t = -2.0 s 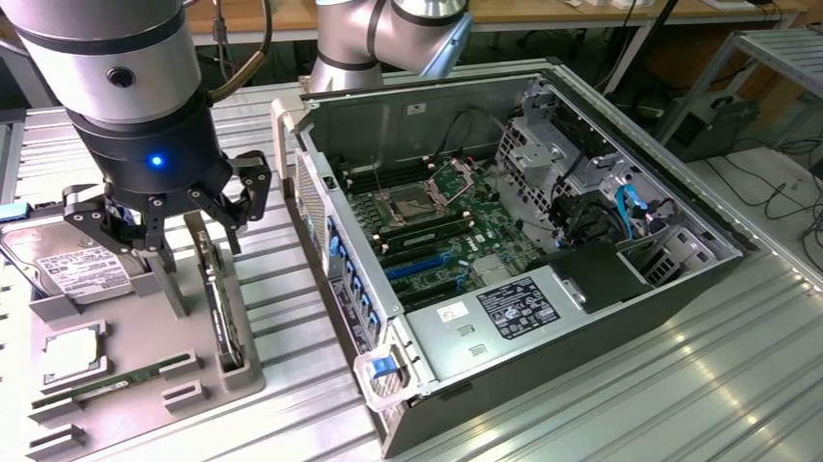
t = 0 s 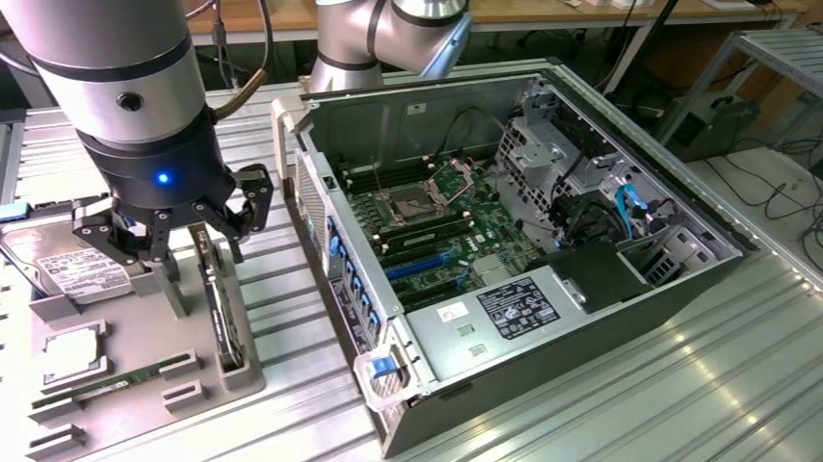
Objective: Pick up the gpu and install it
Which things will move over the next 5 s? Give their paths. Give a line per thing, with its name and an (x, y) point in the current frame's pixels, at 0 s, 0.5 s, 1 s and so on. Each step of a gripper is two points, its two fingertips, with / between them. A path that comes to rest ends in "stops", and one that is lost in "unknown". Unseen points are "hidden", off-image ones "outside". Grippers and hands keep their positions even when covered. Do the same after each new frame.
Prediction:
gripper: (235, 259)/(179, 275) (236, 261)/(180, 278) (237, 264)/(181, 280) (237, 266)/(182, 282) (238, 268)/(183, 284) (238, 270)/(184, 286) (239, 273)/(185, 289) (239, 275)/(186, 291) stops

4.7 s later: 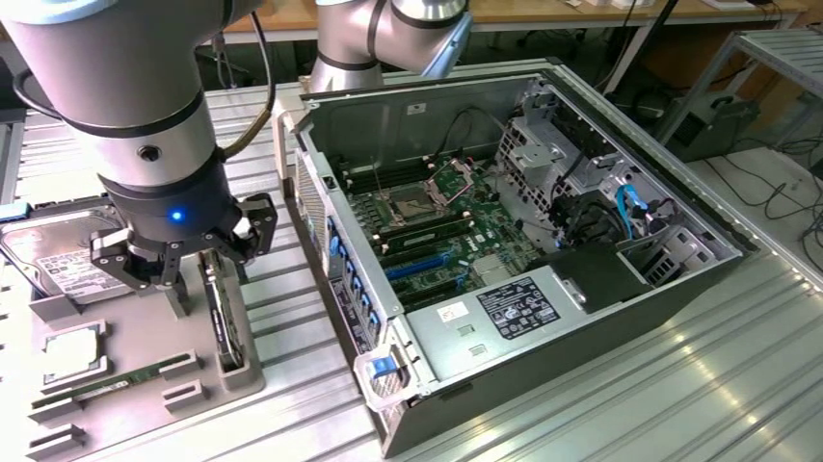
gripper: (241, 280)/(188, 296) (241, 281)/(189, 298) (242, 284)/(189, 300) (242, 286)/(190, 302) (245, 295)/(194, 311) (245, 304)/(197, 320) (230, 308)/(213, 313) stops

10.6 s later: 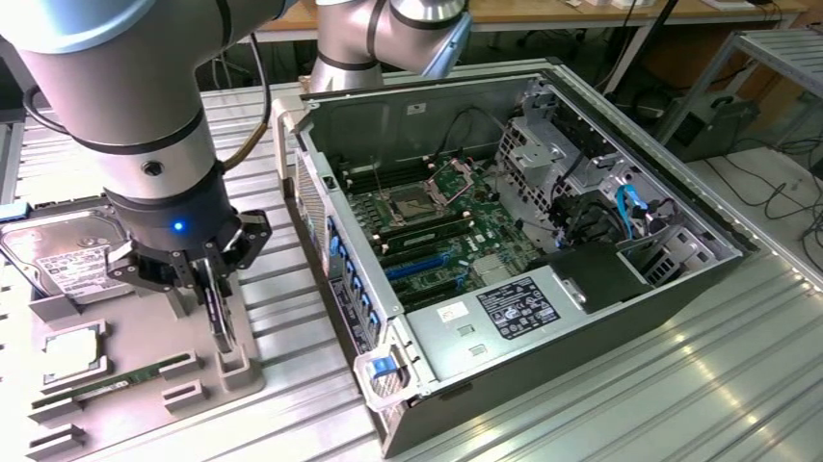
graphics card: (215, 290) (213, 287) (211, 283) (210, 279) (209, 277) (208, 275) (206, 271) stops
gripper: (224, 292)/(207, 298) (223, 289)/(205, 294) (221, 284)/(203, 289) (220, 280)/(202, 285) (219, 277)/(201, 283) (218, 274)/(199, 280) (217, 271)/(198, 277) stops

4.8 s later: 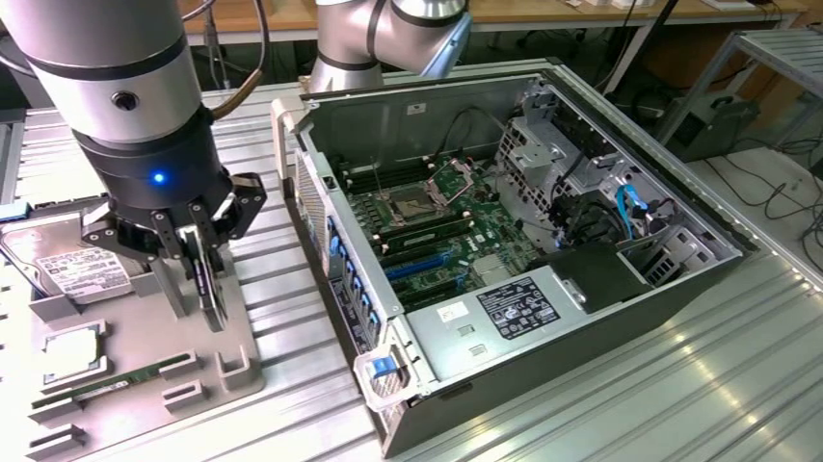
graphics card: (204, 267) (202, 263) (200, 258) (198, 252) (196, 246) (193, 240) (191, 234) (189, 229) (187, 224) (186, 219) (184, 214)
gripper: (216, 267)/(196, 272) (214, 263)/(195, 269) (213, 258)/(193, 263) (211, 252)/(190, 257) (209, 246)/(188, 251) (206, 238)/(185, 244) (204, 232)/(182, 238) (202, 227)/(180, 233) (201, 223)/(179, 229) (200, 220)/(178, 226) (198, 214)/(175, 220)

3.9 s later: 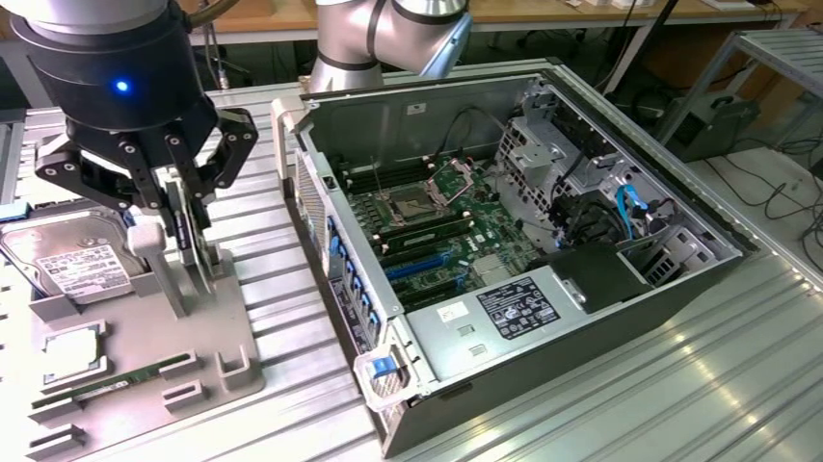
graphics card: (188, 225) (186, 220) (184, 215) (182, 210) (180, 205) (177, 197) (174, 188) (171, 181) (168, 176) (172, 175) (180, 173)
gripper: (202, 224)/(179, 229) (200, 221)/(178, 226) (199, 216)/(176, 221) (197, 210)/(174, 216) (195, 204)/(171, 210) (193, 197)/(168, 202) (190, 189)/(165, 194) (187, 180)/(162, 186) (185, 174)/(159, 179) (185, 174)/(159, 179) (194, 172)/(169, 177)

